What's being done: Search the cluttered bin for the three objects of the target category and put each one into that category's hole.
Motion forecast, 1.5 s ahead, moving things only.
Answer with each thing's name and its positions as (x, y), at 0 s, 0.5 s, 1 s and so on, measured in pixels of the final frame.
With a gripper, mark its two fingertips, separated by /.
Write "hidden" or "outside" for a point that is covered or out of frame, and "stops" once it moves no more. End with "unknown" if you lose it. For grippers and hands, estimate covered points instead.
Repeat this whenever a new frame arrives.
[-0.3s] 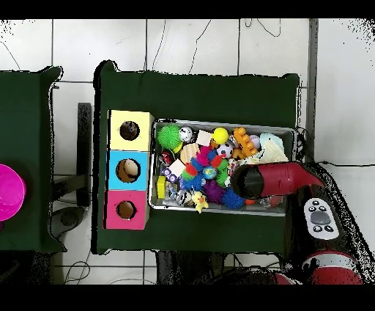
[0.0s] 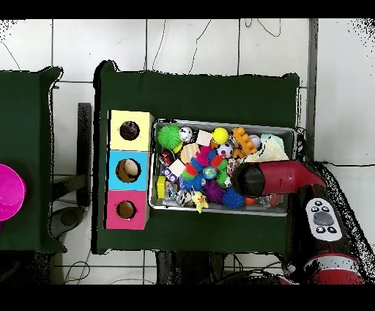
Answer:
gripper: (253, 173)/(264, 171) (257, 168)/(269, 167) (264, 162)/(276, 162) (264, 155)/(276, 155)

